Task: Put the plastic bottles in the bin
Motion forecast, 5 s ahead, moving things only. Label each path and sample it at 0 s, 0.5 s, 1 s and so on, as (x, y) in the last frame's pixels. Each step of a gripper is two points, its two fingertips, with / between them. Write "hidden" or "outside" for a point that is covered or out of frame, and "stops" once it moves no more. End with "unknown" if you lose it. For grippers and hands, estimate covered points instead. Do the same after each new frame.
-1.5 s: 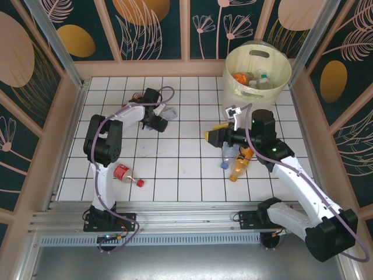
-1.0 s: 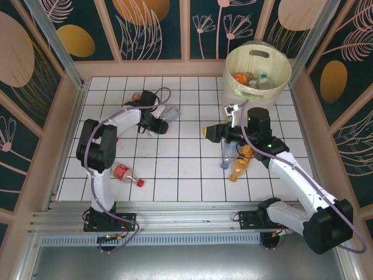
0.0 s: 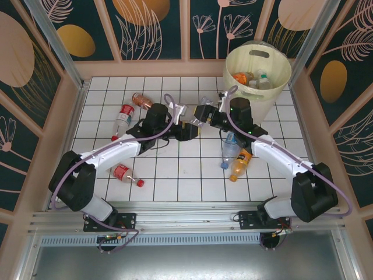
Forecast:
clear bottle with white cap: (199, 115) (201, 103) (203, 91) (220, 75) (246, 55) (260, 59) (256, 67) (257, 73) (258, 79) stops
robot's left gripper: (192, 127)/(199, 129) (190, 117)/(204, 123) (190, 90)/(207, 98) (170, 106)/(187, 116) (159, 117)/(178, 126) (147, 117)/(167, 121) (132, 138)/(153, 133) (120, 162)/(140, 151) (117, 178)/(134, 164) (121, 179)/(136, 167) (124, 176)/(134, 168)
robot's right gripper: (194, 110)/(204, 113) (195, 97)/(201, 98) (201, 78)/(207, 79) (204, 71)/(212, 70) (240, 50)/(251, 51) (257, 52)/(268, 55) (244, 65)/(256, 66) (240, 62)/(258, 64) (243, 58)/(263, 58) (241, 63)/(261, 64) (241, 63)/(262, 63)

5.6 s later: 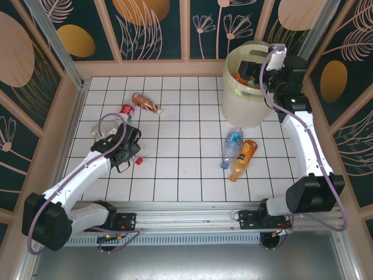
cola bottle with red label and red cap: (114, 141) (151, 110) (178, 113) (206, 117) (209, 116) (210, 114) (216, 106) (230, 87) (244, 68) (261, 51) (257, 50)
robot's left gripper: (121, 155)/(132, 147) (152, 123)/(165, 121) (185, 116)/(195, 120) (202, 126)/(211, 133) (207, 125)/(216, 132) (204, 122)/(218, 132) (195, 114)/(212, 126) (183, 105)/(202, 119) (181, 103)/(200, 116) (185, 105)/(203, 118) (183, 105)/(202, 118)
robot's right gripper: (243, 62)/(264, 62) (237, 74)/(254, 73) (218, 85)/(228, 87) (204, 88)/(213, 90) (206, 87)/(213, 89) (206, 87)/(212, 88) (213, 83)/(220, 83) (229, 74)/(238, 74) (252, 43)/(265, 45) (275, 24)/(289, 28) (272, 24)/(284, 29)

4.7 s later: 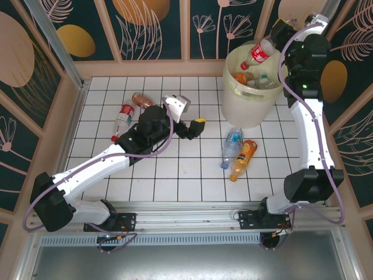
cola bottle with red label and red cap: (267, 45) (253, 53) (245, 64) (243, 68) (244, 69) (244, 69) (241, 77) (241, 77) (241, 77) (240, 77) (241, 72)
robot's left gripper: (185, 105)/(203, 118) (185, 106)/(203, 120) (189, 109)/(206, 123) (189, 110)/(206, 124) stops
robot's right gripper: (282, 21)/(295, 27) (262, 30)/(274, 35) (236, 45)/(248, 45) (237, 50)/(249, 51) (254, 41)/(268, 43) (245, 44)/(259, 45) (237, 55)/(253, 56) (241, 54)/(256, 58) (246, 49)/(254, 53) (244, 50)/(252, 53) (247, 47)/(255, 52)

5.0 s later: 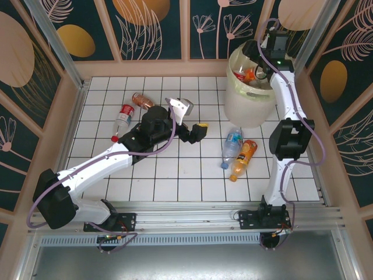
cola bottle with red label and red cap: (241, 71) (246, 70) (249, 70) (249, 70) (249, 70) (252, 71) (254, 75) stops
robot's right gripper: (247, 47)/(255, 52) (250, 47)/(261, 53) (254, 48)/(268, 54) (258, 50)/(270, 55) (250, 45)/(266, 51) (253, 50)/(269, 56) (268, 52)/(282, 58) (263, 55)/(276, 60) (261, 45)/(271, 50) (258, 51)/(267, 54) (258, 49)/(267, 52)

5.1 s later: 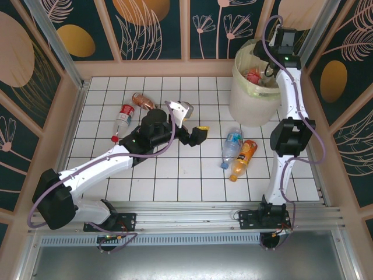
water bottle with blue label and blue cap: (231, 147) (231, 147) (231, 147) (231, 147) (230, 146) (229, 145) (224, 136) (220, 129) (219, 124) (222, 117) (232, 101)
robot's left gripper: (192, 114)/(208, 128) (193, 118)/(208, 130) (203, 133)/(218, 141) (215, 141)/(230, 145) (219, 149)/(234, 153) (221, 150)/(233, 154) (218, 145)/(228, 148) (212, 135)/(222, 139) (214, 133)/(223, 138) (214, 133)/(224, 138) (210, 119)/(222, 129)
robot's right gripper: (258, 47)/(268, 50) (251, 54)/(264, 56) (239, 99)/(255, 100) (237, 125)/(256, 126) (239, 129)/(258, 129) (240, 128)/(260, 130) (239, 123)/(255, 129) (228, 118)/(241, 125) (218, 117)/(230, 123) (215, 117)/(223, 120) (223, 95)/(233, 97)

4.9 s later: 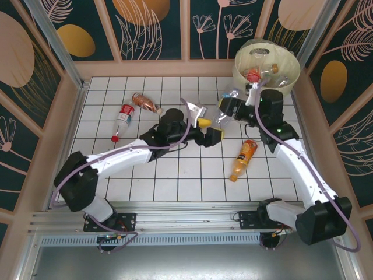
water bottle with blue label and blue cap: (225, 111) (259, 60) (272, 56) (275, 64) hidden (270, 66) (274, 64) (271, 63) (268, 67) (268, 72) (269, 72)
robot's left gripper: (211, 123)/(224, 132) (201, 112)/(217, 124) (198, 114)/(214, 125) (200, 115)/(216, 126) (200, 115)/(216, 126) (200, 116)/(216, 127) (200, 116)/(216, 127) (201, 116)/(217, 127) (201, 117)/(217, 128) (202, 118)/(217, 129) (206, 123)/(220, 134)
robot's right gripper: (220, 102)/(229, 104) (252, 54)/(266, 55) (272, 42)/(286, 46) (275, 45)/(289, 47) (269, 49)/(286, 49) (263, 49)/(285, 49) (275, 43)/(291, 49) (268, 36)/(282, 44) (272, 49)/(285, 56) (273, 44)/(289, 52) (267, 62)/(284, 68)

